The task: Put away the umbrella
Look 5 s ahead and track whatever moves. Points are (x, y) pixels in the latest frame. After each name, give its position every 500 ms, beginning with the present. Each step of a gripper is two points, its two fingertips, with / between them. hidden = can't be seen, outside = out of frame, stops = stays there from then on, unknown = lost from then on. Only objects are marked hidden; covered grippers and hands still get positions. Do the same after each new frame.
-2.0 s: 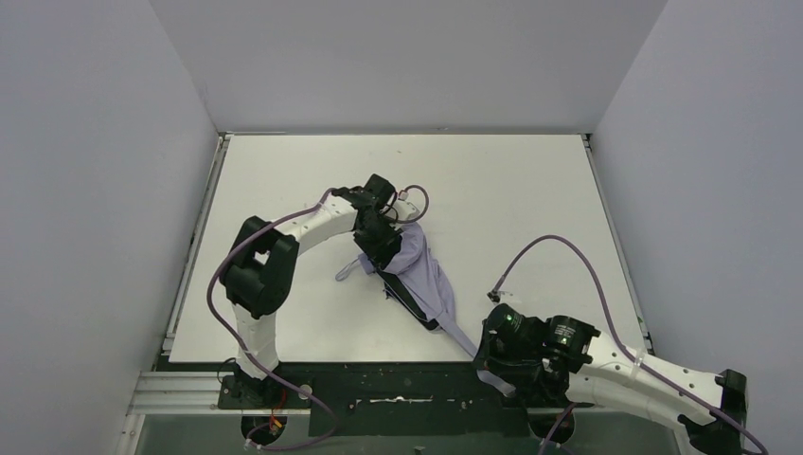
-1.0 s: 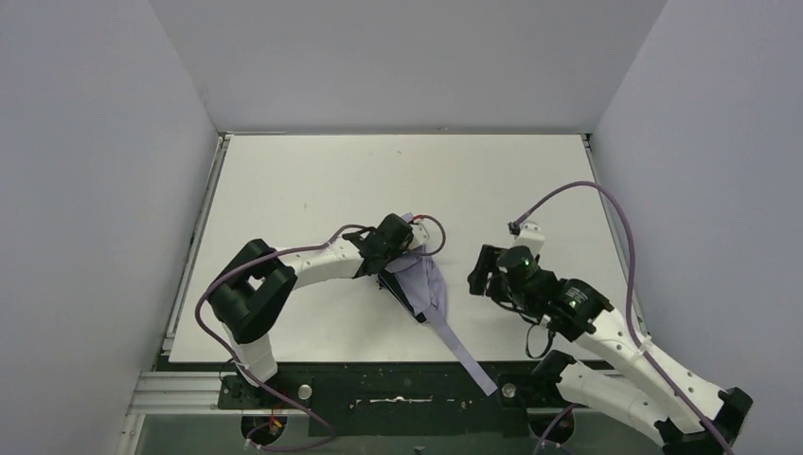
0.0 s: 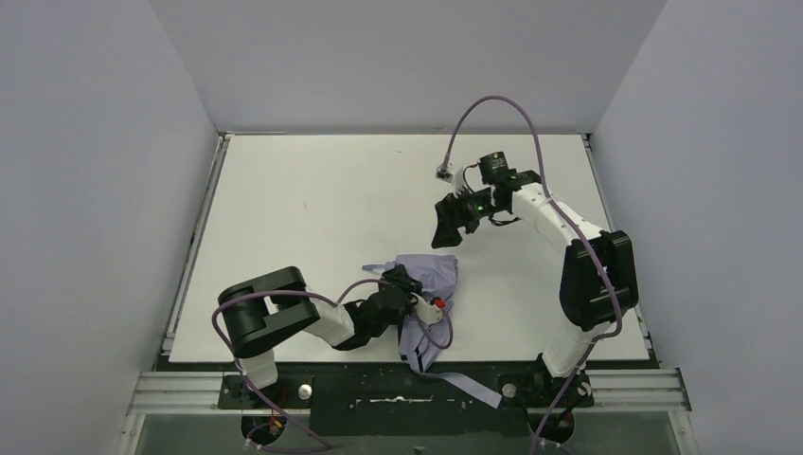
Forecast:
robot's left gripper: (403, 266)/(404, 273) (405, 267)/(405, 273) (405, 268)/(405, 275) (391, 244)/(404, 275) (335, 225)/(362, 250) (371, 246)/(386, 274) (393, 269)/(398, 294) (398, 282)/(401, 298) (404, 287)/(405, 294) (401, 285)/(403, 292) (397, 271)/(400, 277)
robot's right gripper: (433, 245)/(446, 228) (432, 282)/(443, 262) (434, 292)/(439, 285) (434, 284)/(439, 276) (429, 280)/(431, 267) (422, 281)/(421, 269) (419, 282)/(418, 271) (422, 283)/(420, 272) (429, 290)/(426, 270) (434, 277)/(454, 248) (442, 326)/(467, 319)

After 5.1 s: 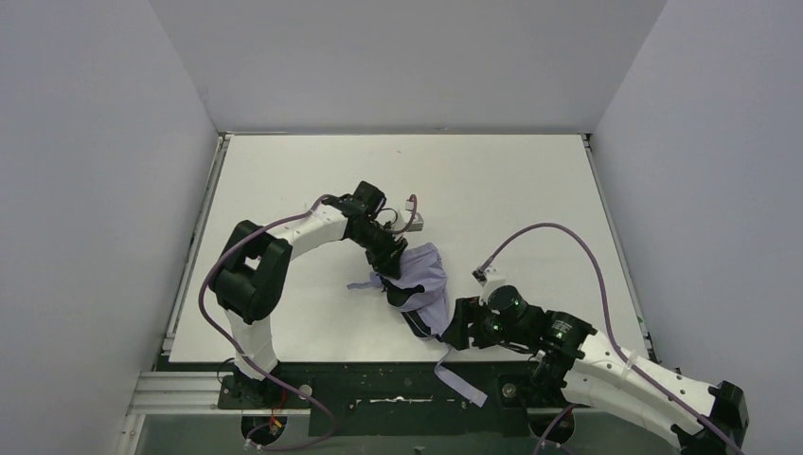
lavender folding umbrella: (417, 288) (414, 282) (412, 277) (412, 276) (413, 281) (417, 292) (420, 301) (422, 308) (419, 309) (409, 308) (405, 299)
robot's left gripper: (397, 270)/(399, 276) (396, 269)/(398, 276) (390, 254)/(393, 260) (384, 246)/(387, 250) (387, 250)/(390, 255) (396, 255)/(398, 260) (407, 266)/(408, 271) (408, 267)/(408, 272) (408, 268)/(408, 272) (402, 267)/(402, 273) (388, 243)/(398, 263)
robot's right gripper: (442, 337)/(465, 332) (425, 345)/(437, 341) (433, 345)/(434, 345) (445, 367)/(447, 367) (435, 351)/(451, 349) (462, 287)/(494, 282) (451, 225)/(484, 217) (433, 263)/(454, 252) (427, 282)/(443, 276) (428, 284)/(435, 281) (424, 282)/(432, 275)

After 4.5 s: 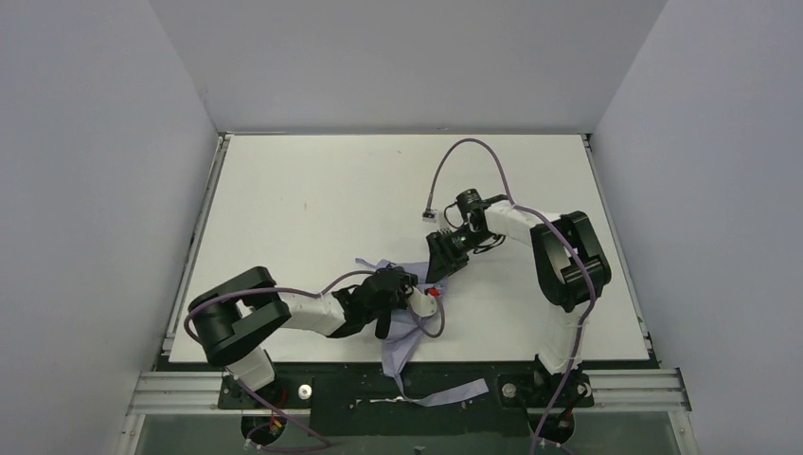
lavender folding umbrella: (409, 308) (405, 299) (403, 296) (403, 298) (405, 301) (414, 302) (421, 303) (423, 303) (424, 302) (427, 304) (433, 305)
robot's left gripper: (401, 266)/(402, 273) (387, 241)/(397, 262) (352, 232)/(370, 251) (365, 236)/(382, 265) (387, 250)/(393, 278) (394, 261)/(399, 286) (405, 274)/(409, 296) (412, 285)/(412, 290) (405, 282)/(406, 288) (409, 284)/(409, 293) (417, 282)/(417, 290)
robot's right gripper: (428, 284)/(434, 281) (424, 282)/(431, 274) (420, 280)/(423, 266) (421, 281)/(421, 267) (422, 281)/(421, 268) (431, 281)/(430, 268) (439, 282)/(438, 269) (441, 285)/(440, 270) (442, 283)/(450, 251) (469, 233)/(506, 213) (444, 264)/(468, 246)

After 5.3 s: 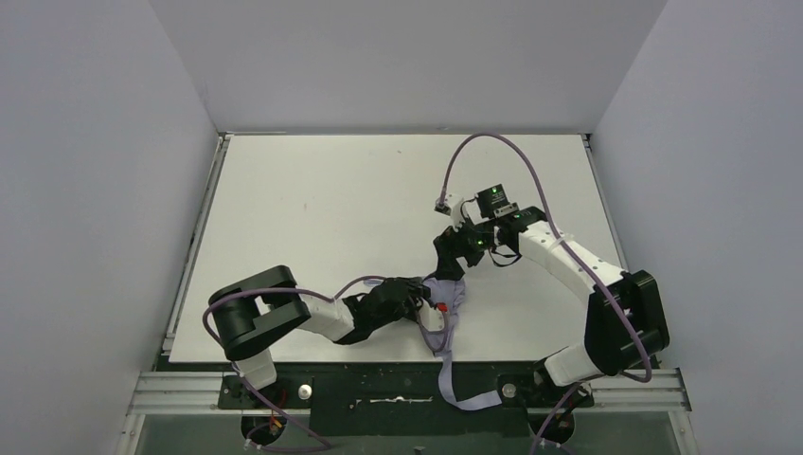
lavender folding umbrella: (435, 308) (437, 308) (437, 308) (437, 305) (430, 298) (425, 295) stops
robot's left gripper: (420, 280)/(420, 288) (421, 280)/(421, 287) (420, 281)/(420, 288) (409, 267)/(415, 295) (359, 239)/(383, 268) (380, 251)/(397, 279) (399, 268)/(410, 290) (405, 278)/(415, 298) (417, 285)/(421, 296) stops
robot's right gripper: (437, 277)/(454, 255) (440, 291)/(452, 270) (441, 293)/(445, 284) (443, 290)/(447, 279) (442, 285)/(444, 271) (438, 288)/(438, 274) (433, 292)/(433, 280) (433, 293)/(433, 281) (433, 292)/(434, 281) (434, 291)/(442, 262) (459, 286)/(487, 283)

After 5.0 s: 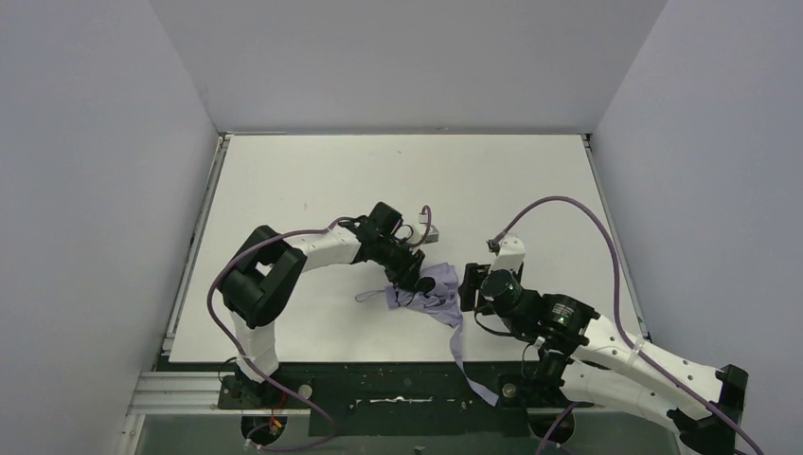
lavender folding umbrella: (427, 292) (424, 287) (424, 287) (419, 291) (413, 295) (413, 291) (407, 261) (410, 259) (415, 265) (421, 272) (425, 279)
robot's left gripper: (417, 286)/(420, 291) (414, 281)/(417, 285) (413, 280)/(417, 284) (408, 285)/(412, 289) (400, 285)/(405, 288) (404, 287)/(409, 291) (397, 255)/(403, 260) (401, 252)/(406, 257) (408, 255)/(412, 262) (411, 259)/(414, 267) (421, 275)/(422, 282)
robot's right gripper: (460, 289)/(487, 287) (453, 320)/(474, 325) (457, 334)/(460, 334) (424, 338)/(426, 339) (441, 355)/(443, 356) (453, 355)/(456, 356) (460, 374)/(463, 375) (449, 375)/(452, 375) (473, 361)/(485, 361) (477, 271)/(510, 274) (440, 242)/(461, 219)

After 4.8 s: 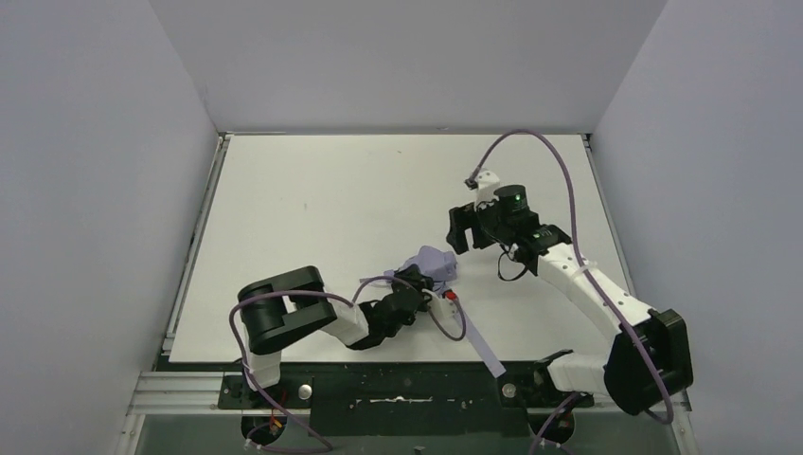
lavender folding umbrella: (424, 277) (427, 285) (429, 289) (428, 290) (424, 291) (420, 293) stops
robot's left gripper: (416, 268)/(418, 275) (423, 279)/(423, 286) (423, 281)/(424, 288) (421, 282)/(422, 292) (393, 265)/(409, 294) (363, 253)/(383, 281) (394, 265)/(406, 290) (402, 286)/(412, 308) (409, 292)/(412, 301) stops
robot's right gripper: (447, 239)/(476, 225) (443, 269)/(453, 241) (438, 289)/(443, 261) (441, 291)/(442, 280) (444, 284)/(445, 270) (432, 288)/(431, 273) (426, 294)/(424, 279) (425, 294)/(424, 279) (427, 295)/(427, 278) (435, 285)/(452, 256) (452, 307)/(480, 299)

